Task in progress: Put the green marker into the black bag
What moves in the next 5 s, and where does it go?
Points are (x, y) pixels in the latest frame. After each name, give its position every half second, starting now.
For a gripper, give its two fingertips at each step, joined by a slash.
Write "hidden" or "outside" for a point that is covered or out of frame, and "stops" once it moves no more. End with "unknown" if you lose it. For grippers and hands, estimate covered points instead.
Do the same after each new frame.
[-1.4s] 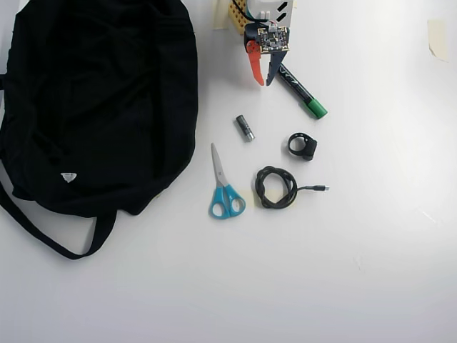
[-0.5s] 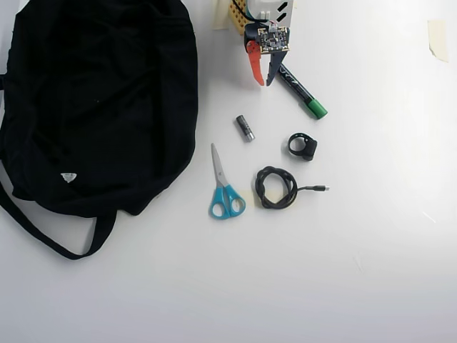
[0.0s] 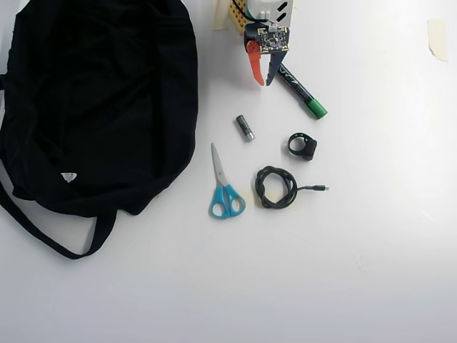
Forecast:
gripper: (271, 87)/(271, 87) (271, 88)/(271, 88) (289, 103)/(289, 103) (317, 143)/(317, 143) (308, 176)/(308, 176) (309, 176)/(309, 176) (303, 140)/(303, 140) (298, 102)/(298, 102) (298, 101)/(298, 101) (320, 95)/(320, 95) (327, 80)/(326, 80)

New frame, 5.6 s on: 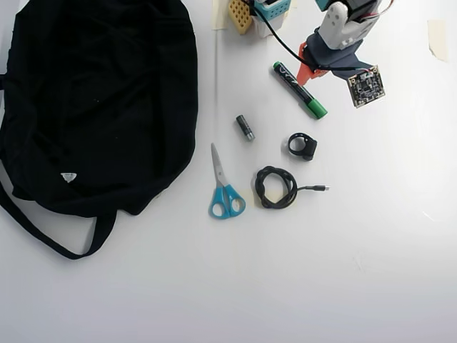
black marker with green cap: (300, 90) (300, 90) (300, 90) (300, 90) (300, 90) (302, 89) (308, 88) (316, 88) (324, 89) (296, 90) (253, 94)
gripper: (320, 83)/(314, 93) (322, 91)/(314, 105) (318, 85)/(310, 99) (321, 86)/(314, 100) (317, 85)/(310, 99) (317, 87)/(310, 101) (316, 88)/(314, 91) (319, 90)/(316, 94) (330, 91)/(327, 95) (303, 99)/(300, 103) (259, 107)/(255, 108)

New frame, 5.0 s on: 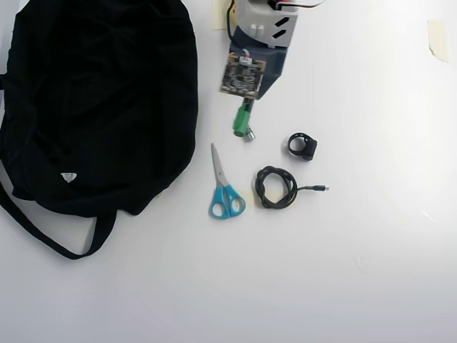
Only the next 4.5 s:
black marker with green cap: (253, 94) (176, 78) (118, 61) (102, 71) stops
gripper: (259, 107)/(255, 108) (197, 98)/(192, 97) (118, 92)/(114, 89) (166, 91)/(148, 84) (280, 85)/(280, 85) (277, 81)/(276, 81) stops

